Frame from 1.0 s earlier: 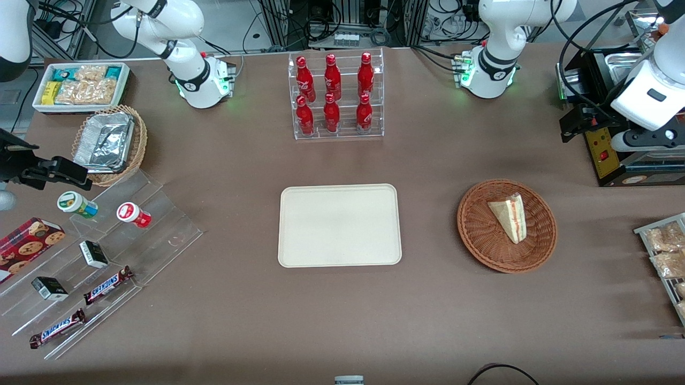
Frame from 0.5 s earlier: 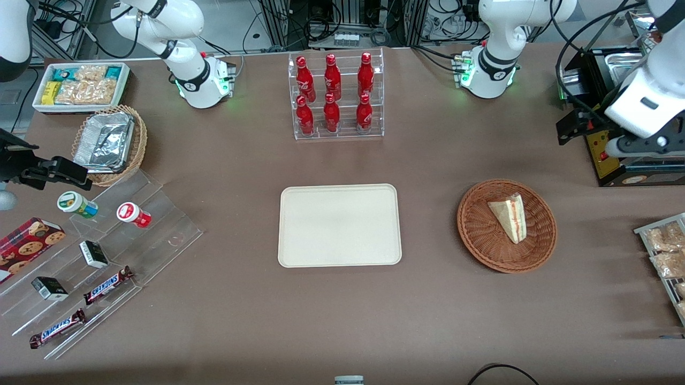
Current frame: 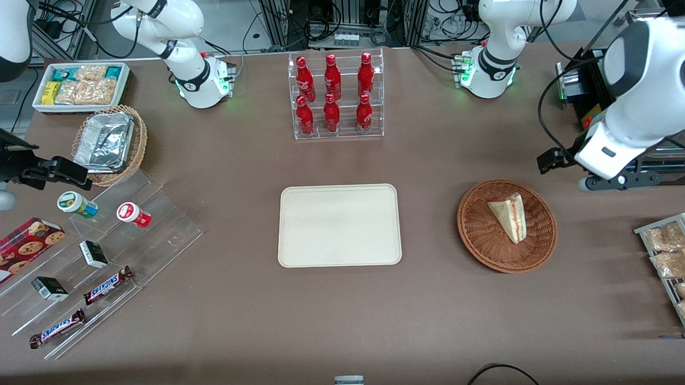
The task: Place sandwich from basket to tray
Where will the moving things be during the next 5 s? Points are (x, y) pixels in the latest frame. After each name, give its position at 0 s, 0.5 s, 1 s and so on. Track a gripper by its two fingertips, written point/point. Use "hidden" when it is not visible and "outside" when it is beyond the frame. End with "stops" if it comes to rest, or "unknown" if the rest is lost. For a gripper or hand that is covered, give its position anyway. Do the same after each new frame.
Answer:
triangular sandwich: (511, 217) (511, 217) (511, 217) (511, 217) (511, 217) (505, 217) (494, 218) (483, 219) (453, 221) (409, 224) (366, 227)
gripper: (543, 170)/(582, 166) (523, 193)/(554, 182) (514, 205)/(541, 193) (508, 213)/(534, 202) (504, 216)/(527, 206) (510, 212)/(515, 210) (515, 214)/(519, 211) (505, 213)/(509, 211) (447, 207)/(452, 207) (389, 208)/(394, 209) (371, 215)/(375, 215)

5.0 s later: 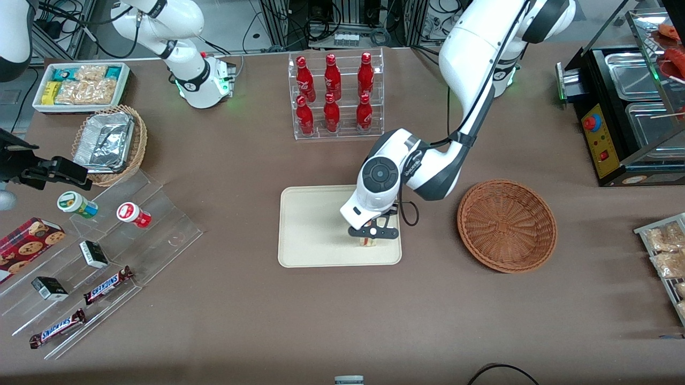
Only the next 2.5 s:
gripper: (371, 215)/(375, 215) (363, 219)/(367, 219) (354, 220)/(376, 221) (355, 229)/(385, 229) (401, 249)/(435, 248) (458, 250)/(493, 247)

